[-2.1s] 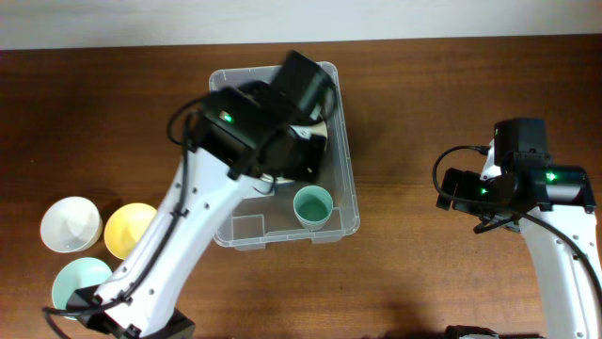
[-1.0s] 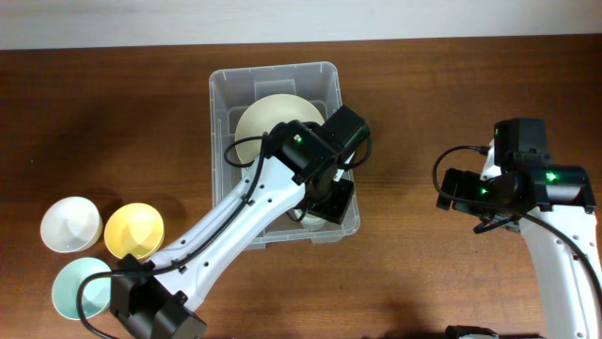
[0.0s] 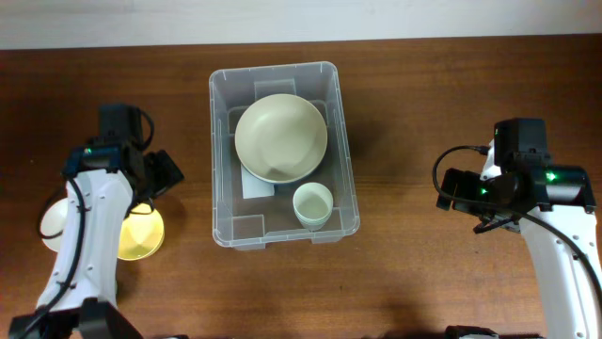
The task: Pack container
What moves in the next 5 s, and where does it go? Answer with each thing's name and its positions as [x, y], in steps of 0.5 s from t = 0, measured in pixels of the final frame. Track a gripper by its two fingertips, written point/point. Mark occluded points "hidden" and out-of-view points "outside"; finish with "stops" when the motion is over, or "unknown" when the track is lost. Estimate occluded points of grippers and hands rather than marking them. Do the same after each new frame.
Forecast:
small yellow bowl: [134, 231] [137, 230] [145, 213] hidden [258, 191] [255, 196] [254, 204] [256, 209] stops
small white bowl: [71, 224] [71, 224] [71, 224] [71, 224] [71, 224] [71, 224] [71, 224] [71, 224] [76, 223] [97, 211] [148, 171]
robot's left gripper: [131, 206]/[170, 179] [149, 226]/[180, 206] [164, 218]/[164, 218] [229, 150]/[229, 150] [283, 181]/[283, 181] [280, 198]/[280, 198] [274, 200]/[284, 199] [154, 158]/[183, 145] [79, 208]/[103, 185] [114, 220]/[115, 219] [140, 159]/[140, 159]

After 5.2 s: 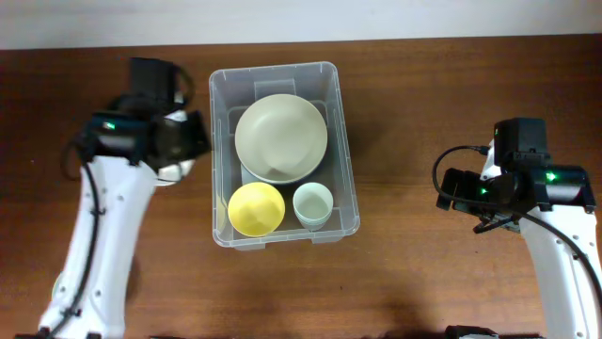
small white bowl: [166, 158] [255, 188] [257, 207] stops
small teal bowl: [84, 288] [84, 288] [84, 288] [84, 288] [84, 288] [85, 288] [88, 287] [92, 286] [98, 282] [130, 236] [185, 180]
robot's left gripper: [190, 142]/[190, 142] [285, 185]/[285, 185] [272, 199]/[291, 198] [141, 178]/[167, 161] [79, 264]/[102, 224] [103, 288]/[122, 252] [110, 278]/[121, 258] [117, 279]/[124, 266] [121, 270]/[121, 270] [137, 214]/[137, 214] [240, 155]/[240, 155]

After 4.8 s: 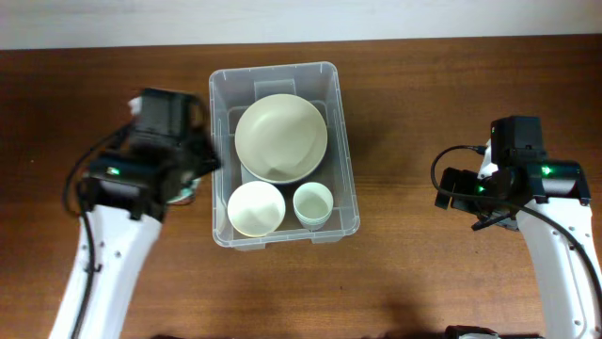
small teal bowl: [170, 176] [207, 185] [244, 194] [254, 202] [256, 207] stops
robot's left gripper: [203, 151]/[203, 151] [273, 178]/[273, 178] [275, 195]/[275, 195] [256, 193]/[279, 192] [173, 141]/[200, 135] [135, 122]/[185, 116] [136, 130]/[185, 125] [133, 148]/[185, 145] [141, 197]/[194, 195] stops
robot's right gripper: [440, 196]/[489, 212] [440, 196]/[489, 212] [440, 196]/[489, 212] [440, 197]/[489, 212] [444, 148]/[491, 165] [429, 126]/[475, 135] [429, 131]/[476, 137] [444, 164]/[495, 175] [447, 202]/[498, 212] [443, 203]/[494, 213] [423, 211]/[473, 213]

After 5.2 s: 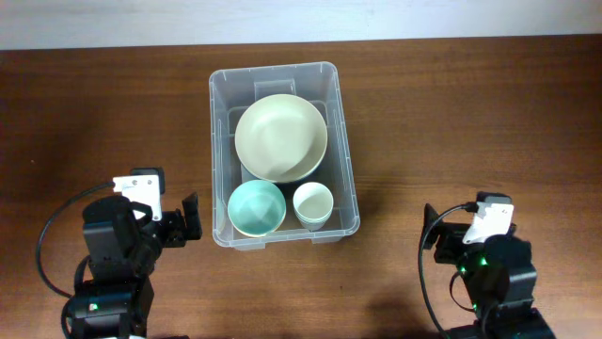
robot's left gripper: [142, 199]/[194, 196] [142, 199]/[194, 196] [142, 199]/[194, 197] [142, 199]/[194, 197] [142, 199]/[194, 197] [142, 199]/[194, 197] [140, 217]/[195, 216] [154, 227]/[205, 227] [147, 207]/[201, 210] [156, 212]/[208, 216] [161, 211]/[212, 217]
robot's right gripper: [428, 206]/[479, 210] [426, 211]/[472, 214] [439, 196]/[494, 193] [428, 207]/[479, 203] stops

